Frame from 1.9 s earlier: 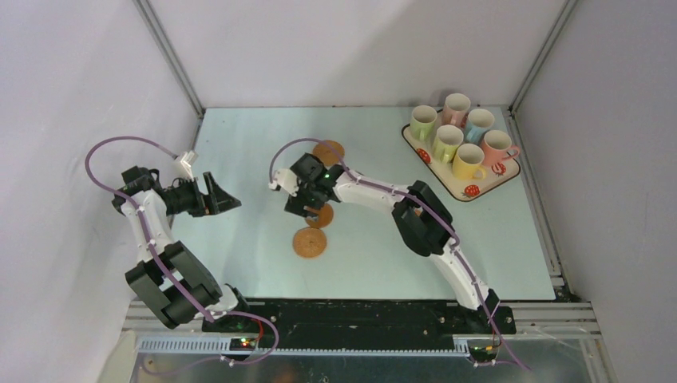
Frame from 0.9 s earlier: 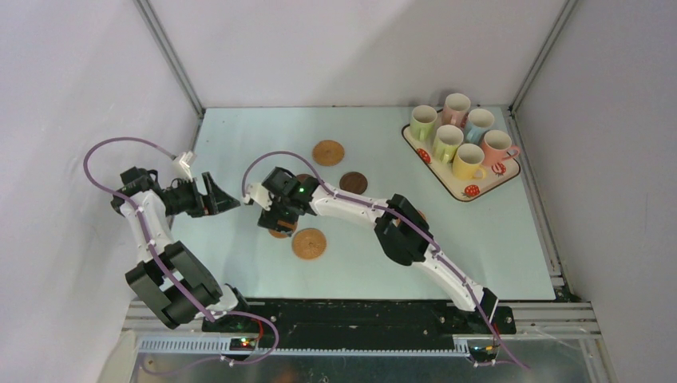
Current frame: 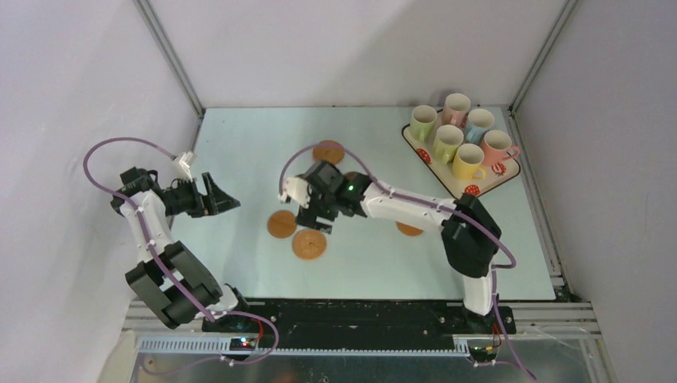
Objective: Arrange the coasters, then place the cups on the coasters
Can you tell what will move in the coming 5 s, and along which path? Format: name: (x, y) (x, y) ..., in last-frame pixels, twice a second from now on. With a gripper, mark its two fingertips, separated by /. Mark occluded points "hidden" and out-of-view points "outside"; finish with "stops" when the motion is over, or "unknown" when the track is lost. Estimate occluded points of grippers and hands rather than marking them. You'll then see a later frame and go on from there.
woven tan coaster: (309, 242) (309, 244) (309, 241) (317, 235) (326, 228) (331, 224) stops
smooth light wooden coaster: (411, 221) hidden hidden hidden hidden (411, 221) (411, 221) (411, 221) (411, 221) (399, 220) (385, 224)
right gripper: (299, 224)/(329, 233) (289, 237)/(319, 247) (285, 244)/(313, 253) (294, 237)/(322, 247) (303, 230)/(331, 240) (322, 222)/(350, 234) (361, 212)/(387, 228) (399, 202)/(424, 221) (395, 210)/(419, 226) (376, 215)/(402, 227) (365, 219)/(390, 230)

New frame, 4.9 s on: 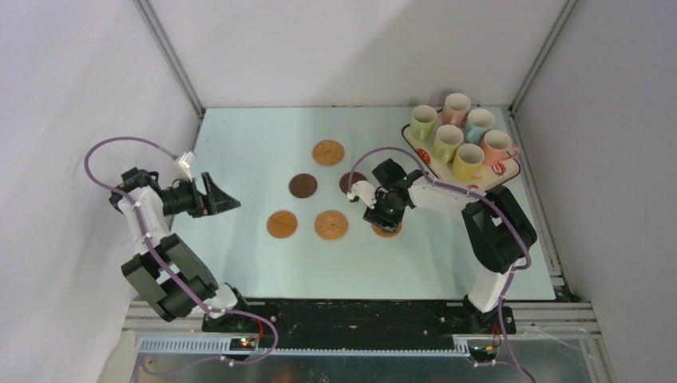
right gripper: (366, 219)/(391, 230) (362, 220)/(386, 232) (358, 217)/(382, 230) (355, 215)/(380, 228) (354, 212)/(379, 226) (352, 209)/(378, 223) (382, 184)/(402, 204) (439, 152)/(449, 179) (466, 148)/(469, 176) (473, 150)/(474, 174) (479, 156)/(478, 173)

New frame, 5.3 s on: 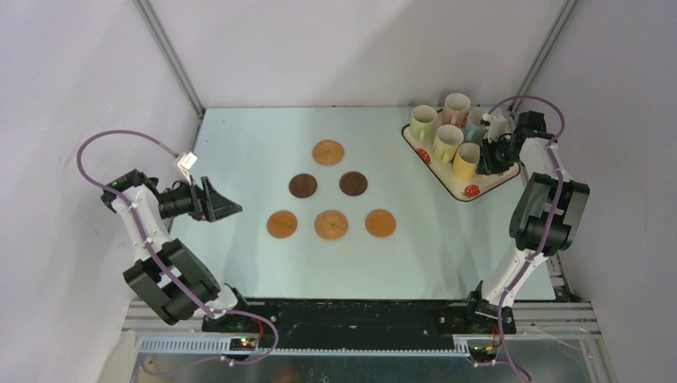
yellow mug: (468, 162) (473, 164) (443, 131) (360, 85) (329, 114) (326, 125) (326, 136) (327, 138) stops
right gripper: (480, 162)/(479, 173) (484, 170)/(482, 177) (457, 145)/(456, 152) (371, 96)/(373, 103) (339, 121)/(341, 128) (335, 130)/(337, 137) (334, 141)/(336, 147) (335, 142)/(337, 148) (336, 143)/(339, 149) (336, 144)/(340, 152) (330, 139)/(339, 152)

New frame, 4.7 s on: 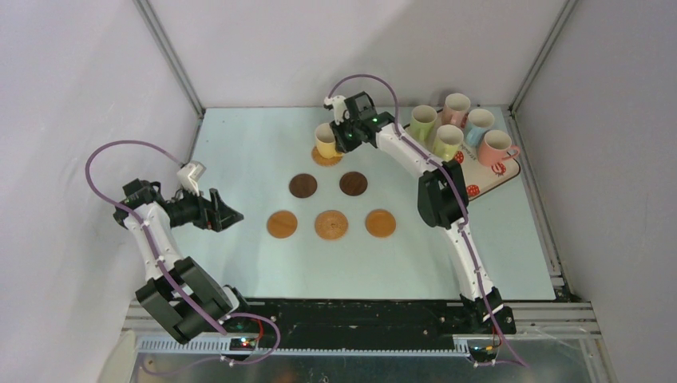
pale yellow-green mug: (447, 143) (447, 143) (447, 143) (447, 143) (447, 143) (448, 143) (449, 143) (450, 139) (419, 127) (355, 127) (301, 150)
right gripper: (335, 144)/(340, 152) (326, 136)/(338, 152) (390, 109)/(397, 131) (437, 117)/(438, 139) (444, 128)/(445, 150) (444, 134)/(445, 155) (448, 143)/(448, 155) (452, 147)/(452, 154) (425, 141)/(428, 148) (366, 142)/(370, 149) (312, 156)/(315, 163)

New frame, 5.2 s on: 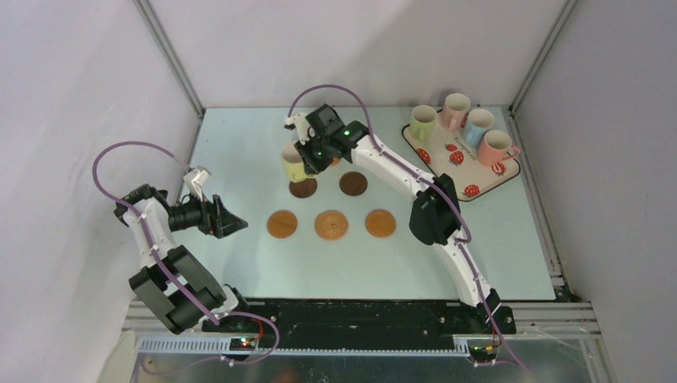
right gripper: (306, 168)/(309, 175) (308, 172)/(311, 179) (309, 176)/(313, 183) (301, 170)/(312, 184) (296, 161)/(314, 181) (300, 148)/(320, 173) (378, 123)/(385, 144) (416, 113)/(417, 132) (412, 107)/(414, 126) (415, 113)/(417, 132) (425, 124)/(426, 132)

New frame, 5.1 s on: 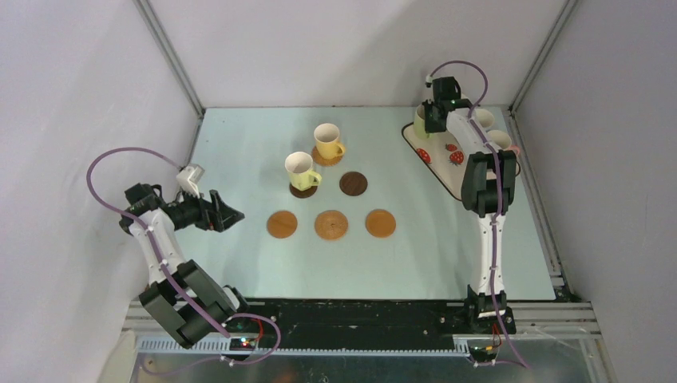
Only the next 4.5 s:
light green mug: (425, 122) (402, 130) (377, 152) (359, 161) (357, 166) stops
right gripper: (426, 125)/(427, 132) (410, 137)/(412, 145) (386, 161)/(389, 168) (368, 169)/(372, 175) (365, 173)/(370, 179) (364, 176)/(368, 182) (361, 174)/(367, 184) (353, 166)/(367, 187) (359, 163)/(373, 185) (438, 118)/(438, 141)

